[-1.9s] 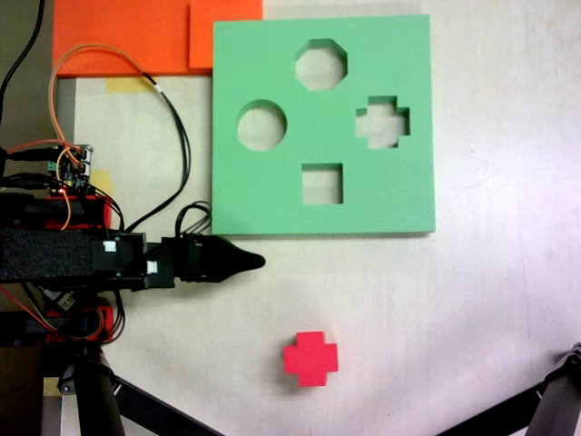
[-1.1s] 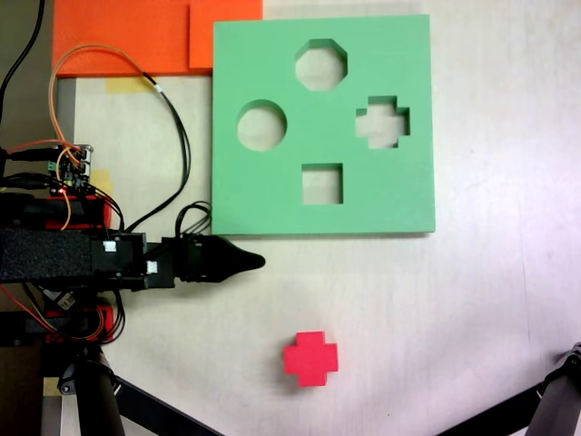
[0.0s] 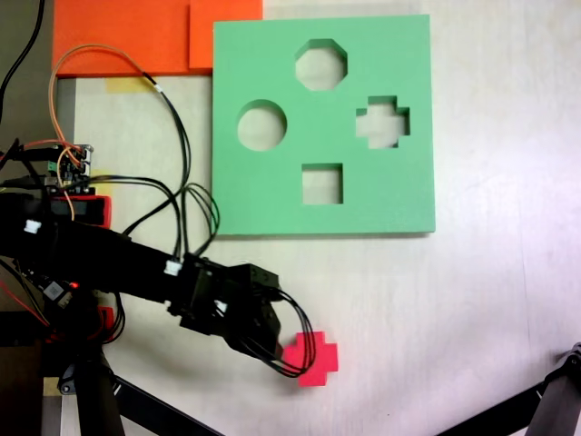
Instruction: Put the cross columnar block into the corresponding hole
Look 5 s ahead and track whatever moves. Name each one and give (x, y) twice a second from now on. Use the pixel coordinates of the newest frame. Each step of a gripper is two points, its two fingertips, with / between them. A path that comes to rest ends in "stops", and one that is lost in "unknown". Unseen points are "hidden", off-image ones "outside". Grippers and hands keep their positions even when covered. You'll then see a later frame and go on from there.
red cross-shaped block: (310, 359) (310, 359) (310, 359) (313, 349) (319, 325) (330, 288) (357, 202) (384, 116) (382, 113) stops
black robot gripper: (275, 318)/(280, 355) (292, 326)/(282, 406) (306, 331)/(301, 407) (316, 325)/(313, 393) (319, 303)/(314, 358) (327, 269)/(320, 314) (350, 186)/(347, 230) (372, 102)/(374, 145) (368, 99)/(368, 143) stops

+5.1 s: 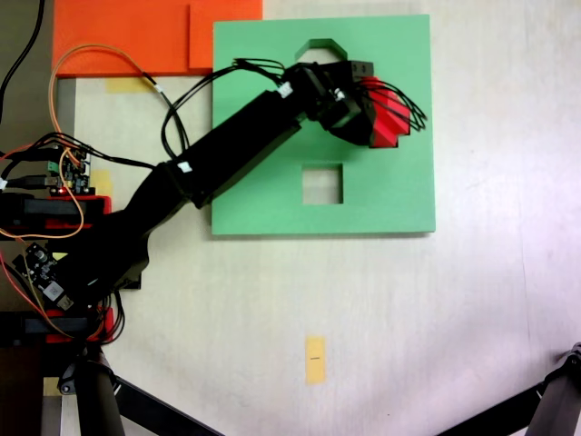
red cross-shaped block: (381, 113) (378, 114) (351, 122) (358, 120) (366, 118) (373, 116) (380, 111) (381, 113) (381, 114) (383, 118) (385, 120)
black robot gripper: (367, 99)/(366, 143) (359, 100)/(355, 144) (341, 103)/(337, 150) (351, 102)/(349, 149) (360, 102)/(362, 147) (369, 101)/(374, 145) (377, 96)/(382, 141) (376, 97)/(384, 142) (376, 98)/(385, 142) (376, 101)/(383, 157) (343, 124)/(346, 195)

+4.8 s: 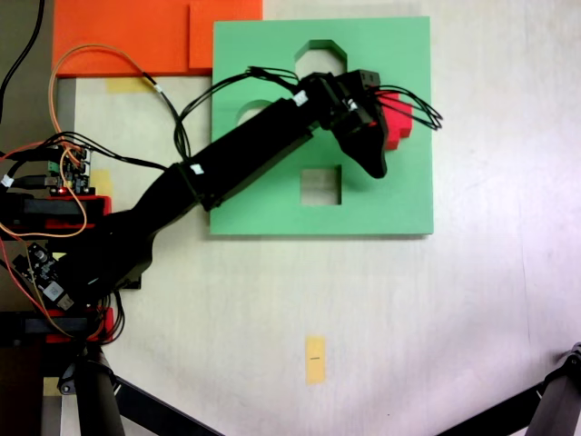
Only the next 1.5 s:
black robot gripper: (374, 103)/(380, 175) (296, 156)/(295, 225) (277, 241)/(276, 267) (272, 274)/(272, 274)

